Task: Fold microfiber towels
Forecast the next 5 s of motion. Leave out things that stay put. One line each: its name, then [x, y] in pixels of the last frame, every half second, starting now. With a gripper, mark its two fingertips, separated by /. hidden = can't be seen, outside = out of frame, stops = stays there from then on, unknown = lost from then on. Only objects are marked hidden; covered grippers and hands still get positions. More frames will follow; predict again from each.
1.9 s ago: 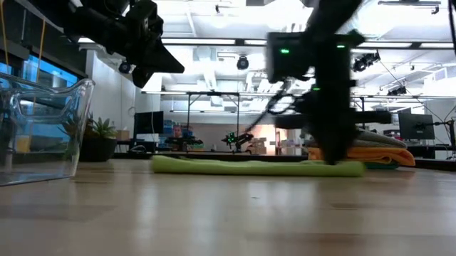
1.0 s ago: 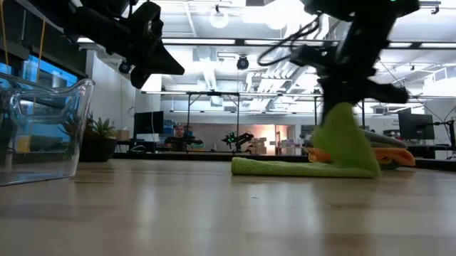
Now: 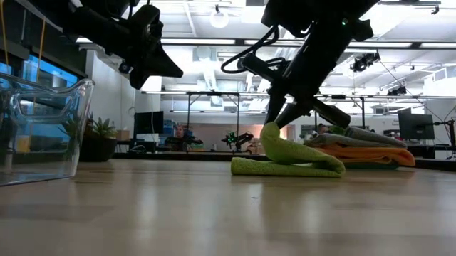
light green towel: [289, 158] [288, 163] [290, 166] [295, 166] [300, 166] [304, 157] [306, 135] [308, 114] [362, 119] [365, 126] [369, 135]
robot's right gripper: [264, 137]/[264, 137] [258, 134]/[277, 145] [308, 133]/[335, 139] [302, 164]/[332, 169] [309, 178]/[330, 180] [338, 168]/[338, 168] [326, 114]/[326, 114] [311, 95]/[311, 95] [368, 111]/[368, 111] [371, 123]/[376, 123] [355, 107]/[371, 107]

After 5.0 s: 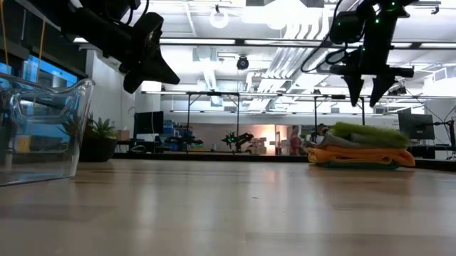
light green towel: [369, 135] [371, 136] [366, 138] [347, 139] [318, 133] [293, 127] stops
gray towel: [356, 141] [356, 142] [352, 143] [333, 144] [300, 140] [272, 137] stops
orange towel: [361, 156] [361, 157] [357, 157] [338, 158] [303, 158] [273, 159] stops
teal towel: [358, 165] [358, 165] [353, 165] [333, 167] [299, 170] [270, 173] stops
clear plastic bin: [32, 129] [32, 129] [32, 129] [32, 129] [32, 129] [32, 129] [32, 129] [34, 130] [40, 130] [44, 131] [44, 131]
robot's left gripper: [179, 83]/[179, 83] [179, 83]/[179, 83] [187, 70]/[187, 70] [197, 27]/[197, 27] [194, 18]/[194, 18] [169, 39]/[169, 39] outside [38, 106]/[38, 106] [66, 116]/[66, 116] [89, 65]/[89, 65] [161, 62]/[161, 62]
robot's right gripper: [355, 107]/[372, 108] [360, 117]/[367, 118] [353, 151]/[353, 151] [323, 170]/[323, 170] [268, 180]/[268, 180] [259, 123]/[259, 123] [267, 114]/[267, 114] [274, 119]/[274, 119] [274, 120]/[274, 120] [334, 108]/[341, 111] [324, 124]/[349, 148]

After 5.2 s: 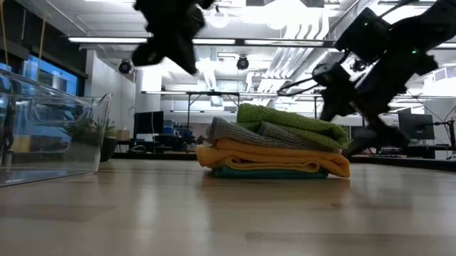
light green towel: [293, 127] [283, 125] [269, 124] [252, 127] [262, 128] [237, 70] [190, 16] [131, 0] [109, 0] [113, 0] [114, 0]
gray towel: [272, 137] [267, 140] [258, 143] [242, 146] [249, 144] [233, 92] [188, 26] [128, 4] [106, 9] [111, 12] [113, 13]
orange towel: [273, 159] [272, 160] [268, 161] [259, 161] [263, 159] [241, 109] [195, 46] [144, 26] [128, 32] [134, 34] [137, 36]
teal towel: [270, 173] [270, 173] [267, 173] [260, 173] [261, 172] [245, 123] [206, 57] [160, 38] [145, 44] [149, 47] [151, 48]
robot's left gripper: [192, 73]/[192, 73] [211, 125]/[211, 125] [201, 171]/[201, 171] [202, 172]/[202, 172] [196, 131]/[196, 131] [182, 19]/[182, 19] [144, 3]/[144, 3] outside outside outside outside
robot's right gripper: [317, 137]/[342, 160] [299, 150]/[322, 175] [282, 154]/[306, 183] [259, 158]/[281, 184] [275, 167]/[277, 169] [260, 100]/[261, 102] [217, 13]/[218, 16] outside [158, 5]/[160, 9] stops

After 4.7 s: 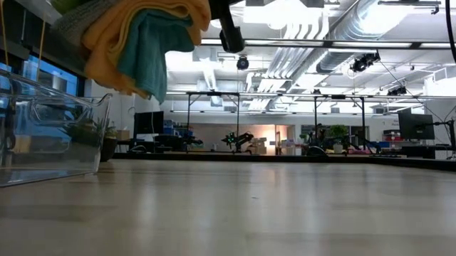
light green towel: [114, 0] [114, 0] [113, 0] [129, 0] [155, 0] [158, 0] [156, 0] [152, 0] [152, 0] [150, 0] [148, 0]
gray towel: [113, 13] [113, 13] [111, 10] [125, 10] [148, 11] [151, 9] [149, 9] [147, 7] [148, 5] [142, 0] [142, 0]
orange towel: [137, 36] [137, 36] [136, 34] [148, 32] [170, 30] [173, 26] [174, 24] [178, 20] [182, 22] [176, 18] [172, 17]
teal towel: [151, 48] [151, 48] [150, 46] [163, 42] [186, 35] [188, 30] [190, 29] [196, 34] [202, 40] [199, 38] [192, 39]
robot's left gripper: outside outside outside outside [84, 23]/[84, 23] [89, 8]/[89, 8] [88, 6]/[88, 6] [126, 2]/outside outside outside outside
robot's right gripper: [158, 4]/[159, 8] [158, 4]/[159, 8] [157, 1]/[159, 5] outside outside outside outside outside outside outside outside

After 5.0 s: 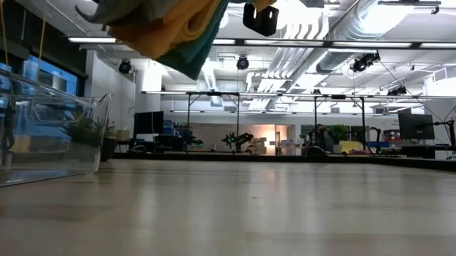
light green towel: [148, 0] [135, 0] [126, 0] [114, 0] [94, 3] [75, 5] [40, 33] [31, 65] [37, 74] [39, 69] [42, 64]
gray towel: [142, 0] [132, 0] [123, 0] [112, 1] [85, 9] [59, 16] [30, 55] [23, 104] [30, 120] [34, 113] [38, 106]
orange towel: [172, 17] [153, 11] [149, 13] [138, 22] [98, 30] [58, 38] [26, 75] [21, 120] [27, 137] [31, 135] [34, 133]
teal towel: [192, 39] [182, 30] [186, 31] [172, 36] [113, 46] [55, 55] [21, 92] [15, 135] [19, 151] stops
robot's left gripper: outside outside outside outside outside outside [8, 21]/[10, 15] [6, 50]/[9, 45] [4, 88]/[9, 84] [50, 5]/outside [25, 41]/[27, 34]
robot's right gripper: outside outside outside outside outside/[263, 8] outside/[267, 20] outside/[268, 21] stops

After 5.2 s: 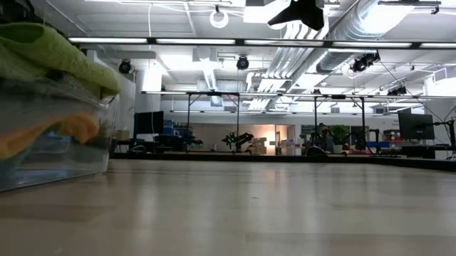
light green towel: [43, 63] [48, 81] [35, 58] [37, 68] [44, 89] [43, 96] [43, 97] [43, 98] [43, 100] stops
gray towel: [39, 103] [44, 129] [40, 98] [41, 112] [44, 140] [47, 144] [47, 145] [47, 146] [47, 148] [47, 152] [47, 155]
orange towel: [36, 132] [39, 158] [39, 135] [40, 141] [41, 156] [41, 161] [41, 162] [41, 163] [41, 165] [41, 170] [41, 172]
teal towel: [21, 153] [28, 172] [28, 156] [30, 160] [32, 171] [32, 174] [32, 174] [32, 174] [32, 175] [32, 178] [32, 179]
clear plastic bin: [48, 131] [53, 127] [51, 102] [51, 111] [53, 129] stops
robot's left gripper: [20, 69]/[22, 63] [27, 112]/[30, 106] [27, 116]/[36, 94] [25, 115]/[37, 84] [25, 96]/[35, 61] [32, 104]/[41, 72] [31, 106]/[39, 74] [26, 107]/[34, 76] [26, 108]/[34, 76] [27, 104]/[32, 72] [34, 71]/[28, 33]
robot's right gripper: outside/[269, 24] outside/[270, 25] outside/[270, 26] outside/[270, 24] outside/[269, 24] outside/[219, 14] [143, 18]/[153, 56] [103, 36]/[104, 38] [45, 50]/[45, 50] [51, 88]/[51, 88] [59, 103]/[59, 103]

